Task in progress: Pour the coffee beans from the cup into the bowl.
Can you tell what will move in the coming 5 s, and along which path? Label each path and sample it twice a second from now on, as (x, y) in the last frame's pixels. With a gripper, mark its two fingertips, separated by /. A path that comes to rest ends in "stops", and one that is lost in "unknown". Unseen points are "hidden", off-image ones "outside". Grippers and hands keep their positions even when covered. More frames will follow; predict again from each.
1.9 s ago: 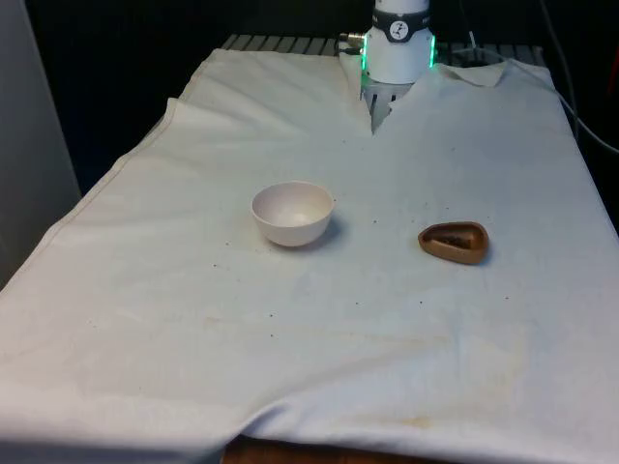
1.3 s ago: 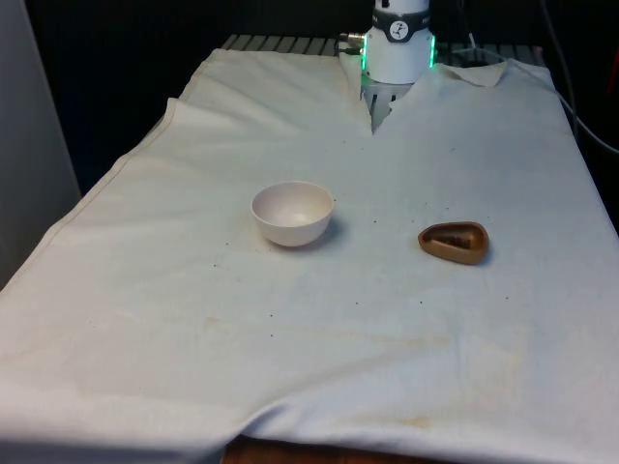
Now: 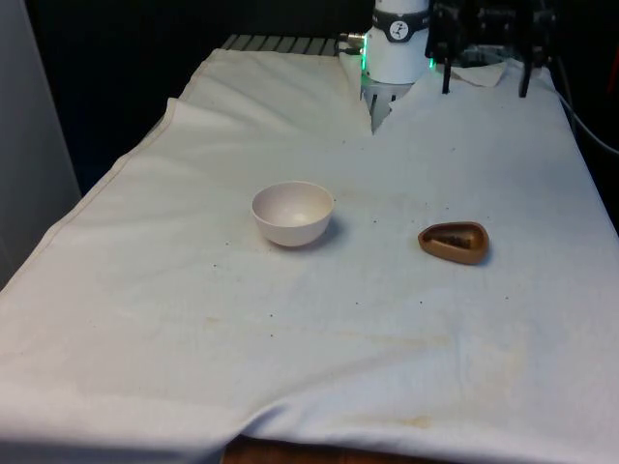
brown wooden cup: (455, 243) (455, 243) (455, 243) (455, 243) (455, 243) (455, 243) (455, 243) (455, 243) (455, 243) (448, 242) (442, 242)
black robot gripper: (445, 92)/(522, 96) (454, 128)/(528, 131) (457, 153)/(530, 157) (463, 178)/(534, 186) (469, 203)/(540, 215) (465, 219)/(535, 231) (456, 232)/(525, 243) (446, 236)/(515, 245) (442, 238)/(508, 247) (452, 243)/(489, 251) (458, 246)/(477, 252)

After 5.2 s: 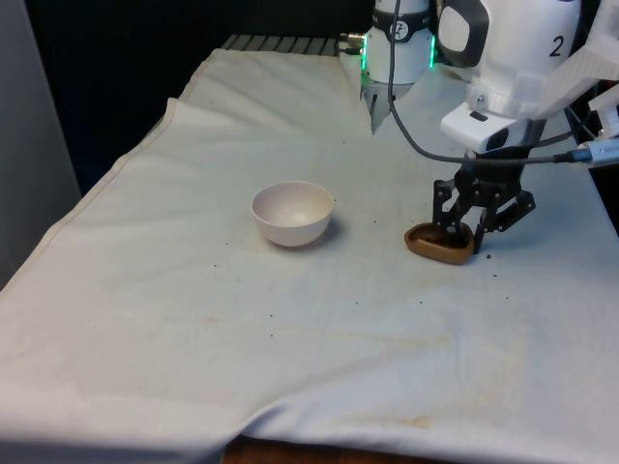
brown wooden cup: (441, 243) (440, 231) (435, 202) (420, 176) (392, 164) (372, 156) (360, 152) (341, 152) (330, 152) (325, 152) (316, 155)
dark coffee beans: (442, 242) (441, 230) (436, 201) (422, 175) hidden hidden hidden hidden hidden hidden hidden
black robot gripper: (457, 246)/(476, 252) (458, 232)/(477, 240) (454, 203)/(471, 214) (442, 176)/(456, 188) (414, 165)/(428, 178) (393, 156)/(408, 169) (379, 151)/(397, 162) (361, 149)/(379, 161) (349, 148)/(369, 159) (343, 146)/(362, 157) (333, 147)/(352, 156)

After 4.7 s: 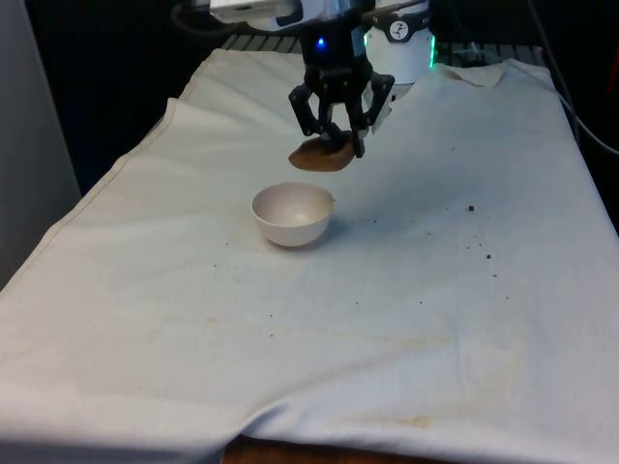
brown wooden cup: (323, 153) (312, 157) (303, 160) (306, 160) (309, 161) (311, 163) (311, 163) (306, 158) (303, 151) (309, 142) (310, 145)
black robot gripper: (341, 146)/(360, 156) (328, 147)/(347, 156) (318, 148)/(337, 155) (320, 145)/(339, 152) (322, 144)/(341, 149) (323, 145)/(341, 148) (321, 144)/(339, 145) (313, 138)/(331, 136) (309, 130)/(326, 125) (311, 121)/(329, 113) (310, 124)/(327, 116)

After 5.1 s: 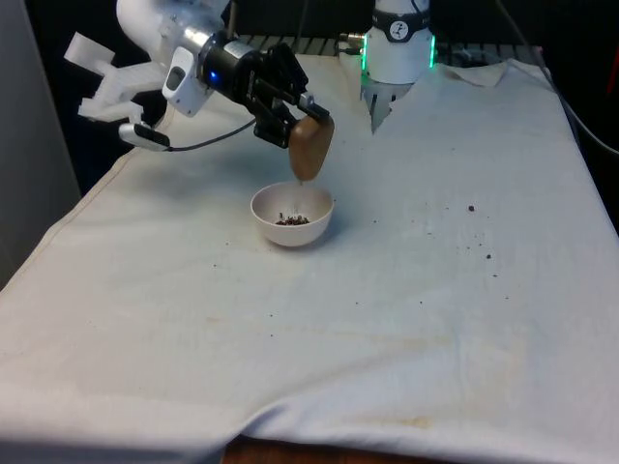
brown wooden cup: (310, 146) (298, 135) (288, 125) (287, 117) (285, 109) (293, 118) (302, 129) (314, 141) (326, 147) (337, 148) (346, 146)
black robot gripper: (309, 126)/(327, 117) (296, 115)/(312, 105) (284, 105)/(300, 94) (281, 96)/(297, 83) (279, 87)/(294, 72) (286, 96)/(303, 83) (296, 108)/(315, 95) (309, 121)/(330, 108) (323, 129)/(343, 116) (335, 129)/(355, 117) (346, 126)/(367, 115)

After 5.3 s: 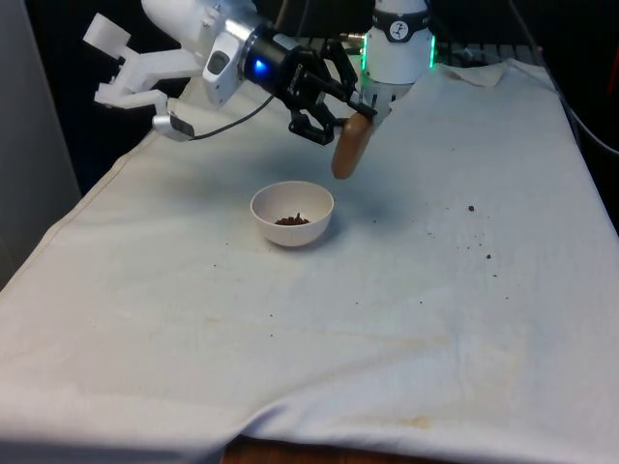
brown wooden cup: (352, 145) (365, 150) (378, 156) (391, 162) (402, 167) (413, 173) (424, 177) (433, 180) (439, 182) (444, 190) (450, 198)
black robot gripper: (353, 124)/(374, 114) (368, 127)/(389, 121) (384, 134)/(405, 130) (398, 141)/(419, 138) (410, 147)/(432, 147) (424, 154)/(446, 156) (436, 158)/(458, 163) (446, 162)/(469, 168) (453, 166)/(476, 174) (460, 175)/(482, 183) (466, 184)/(488, 192)

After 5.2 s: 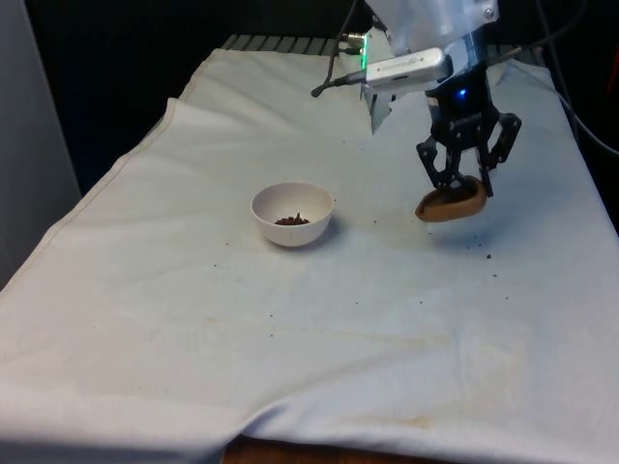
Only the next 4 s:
brown wooden cup: (452, 201) (445, 208) (438, 215) (427, 221) (429, 226) (431, 232) (432, 239) stops
black robot gripper: (469, 188)/(490, 195) (461, 197)/(482, 205) (452, 206)/(474, 214) (439, 214)/(461, 221) (440, 218)/(462, 226) (443, 226)/(466, 231) (438, 233)/(482, 231) (429, 218)/(492, 217) (427, 197)/(491, 196)

